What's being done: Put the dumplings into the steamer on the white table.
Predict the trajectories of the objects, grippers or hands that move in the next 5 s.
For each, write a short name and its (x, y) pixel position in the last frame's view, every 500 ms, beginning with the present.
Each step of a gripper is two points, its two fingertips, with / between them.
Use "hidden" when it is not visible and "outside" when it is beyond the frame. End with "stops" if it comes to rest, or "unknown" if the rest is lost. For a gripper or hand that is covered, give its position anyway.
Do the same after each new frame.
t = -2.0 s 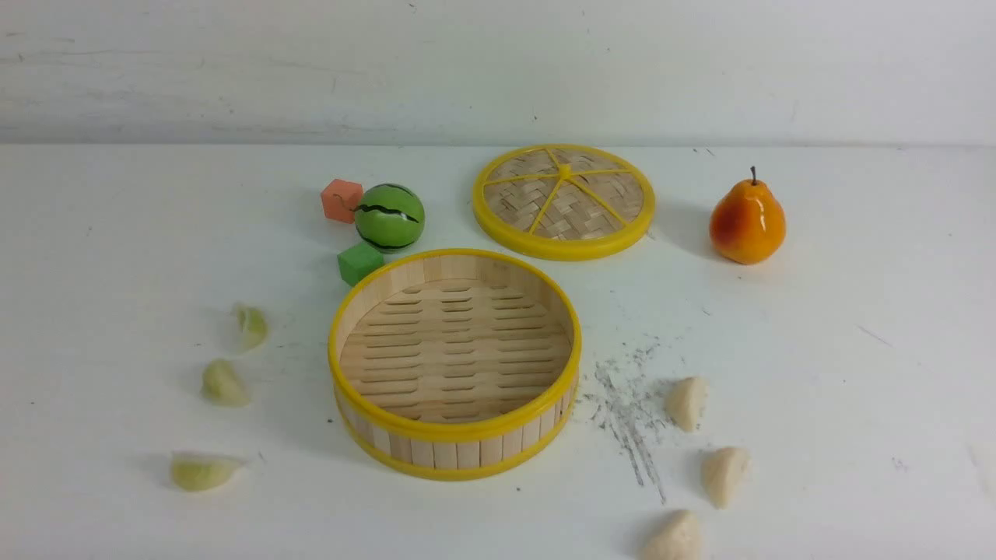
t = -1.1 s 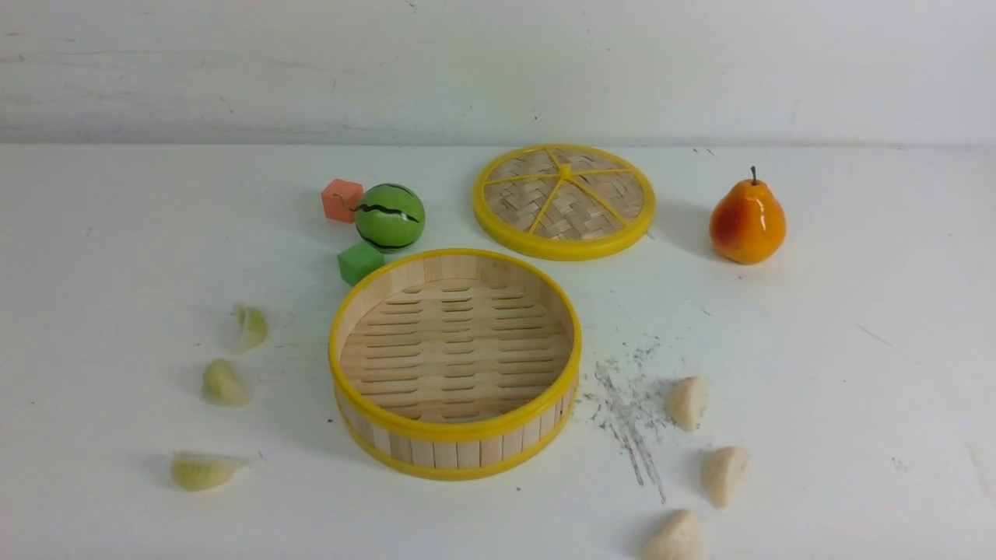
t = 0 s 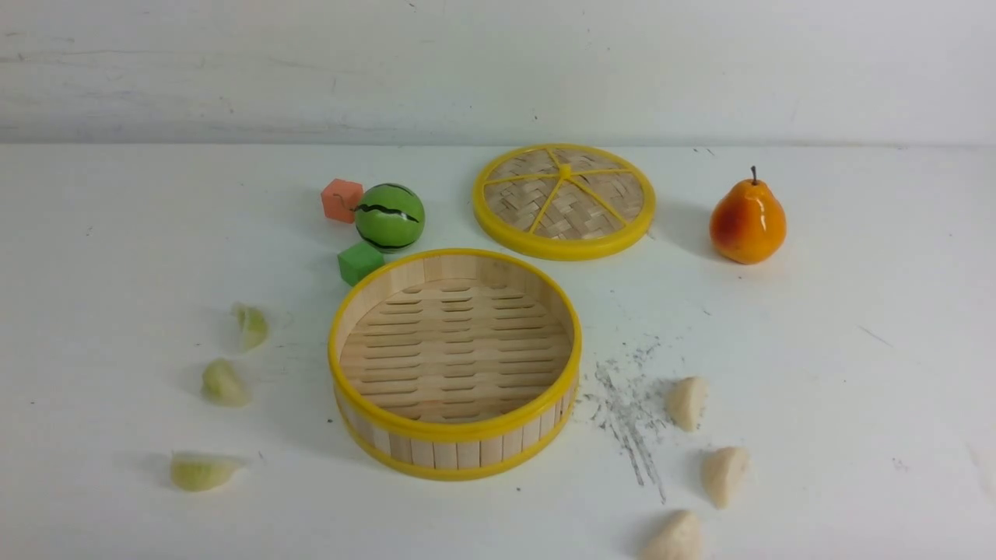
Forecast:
green dumpling: (204, 471) (204, 471) (204, 471) (204, 471) (204, 471) (204, 478) (186, 459) (324, 296) (408, 314) (419, 336) (421, 335)
robot's left gripper: outside outside outside (63, 416)/(63, 416) (154, 471)/(182, 451) (170, 476)/(219, 446) (174, 455)/(187, 448) (279, 243)/(292, 240) (445, 298)/(455, 302) (408, 304)/(444, 315) (234, 223)/(276, 225)
robot's right gripper: outside outside outside (963, 517)/(965, 517) (863, 539)/(866, 538) (840, 547)/(844, 545) (840, 542)/(845, 540) (842, 531)/(846, 529) stops

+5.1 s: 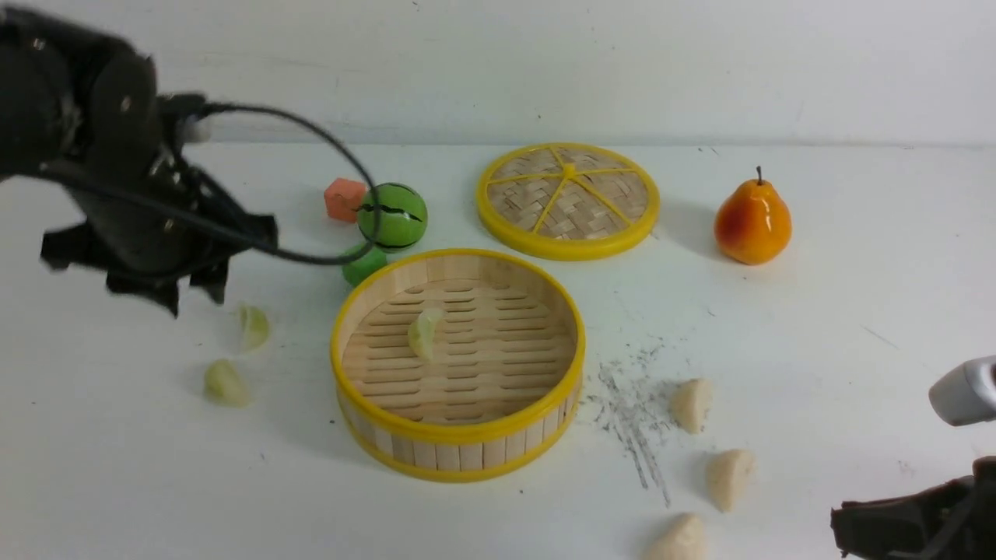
green dumpling: (224, 383) (224, 383) (221, 384) hidden (450, 331) (454, 329) stops
green dumpling: (251, 325) (254, 325) (254, 322) (282, 309) (288, 306) (288, 306) (288, 307) (288, 308) (287, 310) (285, 282) (283, 233)
robot's left gripper: (193, 281)/(234, 278) (206, 372)/(249, 358) (219, 380)/(240, 375) (381, 245)/(403, 244) (455, 328)/(476, 328) (443, 289)/(482, 287) (248, 260)/(290, 253) (278, 312)/(312, 300) (281, 310)/(314, 300) (275, 312)/(302, 305) (405, 247)/(435, 244)

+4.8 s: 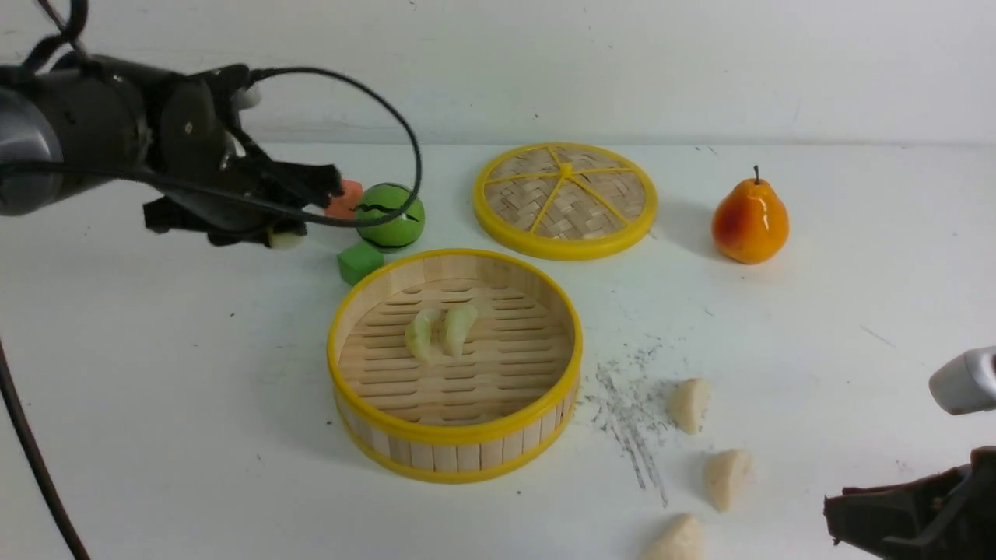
green dumpling: (283, 233) hidden hidden (517, 324) stops
white dumpling: (688, 403) (688, 403) (688, 403) (688, 403) (688, 403) (688, 403) (688, 403) (679, 404) (681, 401) (683, 403) (692, 379)
robot's left gripper: (282, 229)/(311, 223) (514, 310)/(543, 311) (514, 325)/(545, 326) (500, 274)/(542, 278) (519, 283)/(521, 283) (299, 23)/(299, 23) outside outside outside outside outside
robot's right gripper: (829, 516)/(846, 510) (830, 512)/(847, 506) (828, 516)/(847, 510) (827, 515)/(846, 510) (826, 516)/(846, 510) (773, 453)/(814, 447) (677, 389)/(720, 384) (665, 406)/(690, 405) (693, 388)/(697, 387) (686, 365)/(698, 364) (667, 400)/(693, 397)

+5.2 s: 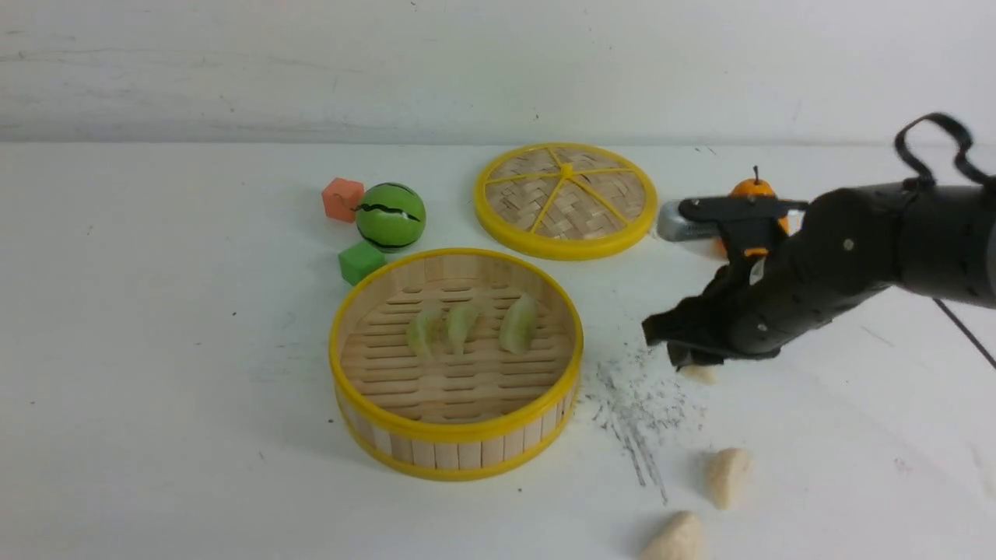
white dumpling: (697, 366) (514, 330) (421, 395) (414, 392) (414, 392) (414, 392) (414, 392) (413, 393) (409, 399) stops
white dumpling: (725, 476) (725, 476) (725, 476) (725, 476) (725, 476) hidden hidden hidden (447, 395) stops
robot's right gripper: (671, 356)/(698, 353) (455, 321)/(482, 318) (392, 386)/(428, 384) (545, 263)/(596, 250) (709, 449)/(758, 454) (705, 470)/(731, 471) (526, 300)/(552, 296) (448, 380)/(472, 376) (429, 409)/(473, 399) (543, 372)/(602, 349) (631, 547)/(691, 546)

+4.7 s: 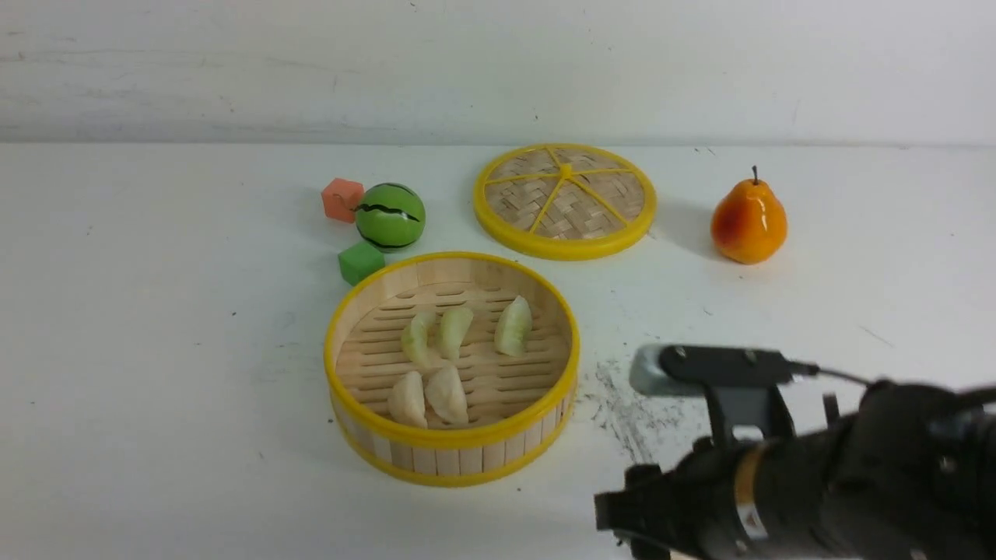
white dumpling: (675, 538) (673, 542) hidden hidden hidden (619, 548) (617, 545) hidden (629, 551) (571, 479) (500, 395)
robot's right gripper: (611, 515)/(673, 511) (648, 531)/(709, 533) (624, 529)/(651, 531) (599, 521)/(608, 518) (588, 480)/(591, 479) (557, 503)/(606, 475) (688, 424)/(722, 407) (609, 551)/(635, 542) outside/(618, 549) (538, 378)/(571, 365) (476, 387)/(506, 376)

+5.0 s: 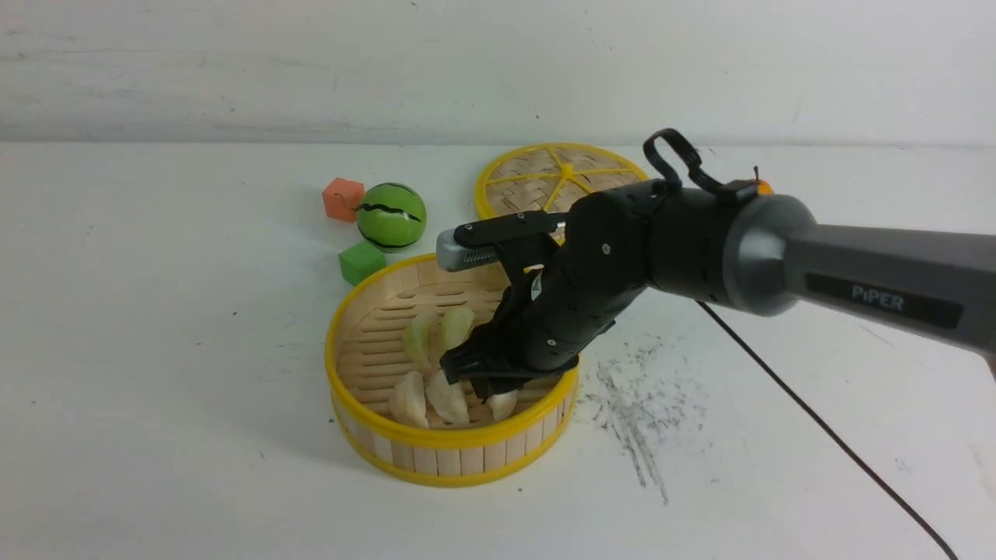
robot's right gripper: (476, 387)/(506, 376) (506, 296)/(540, 284) (794, 184)/(794, 184) (809, 491)/(810, 491) (928, 553)/(929, 552) outside outside stops

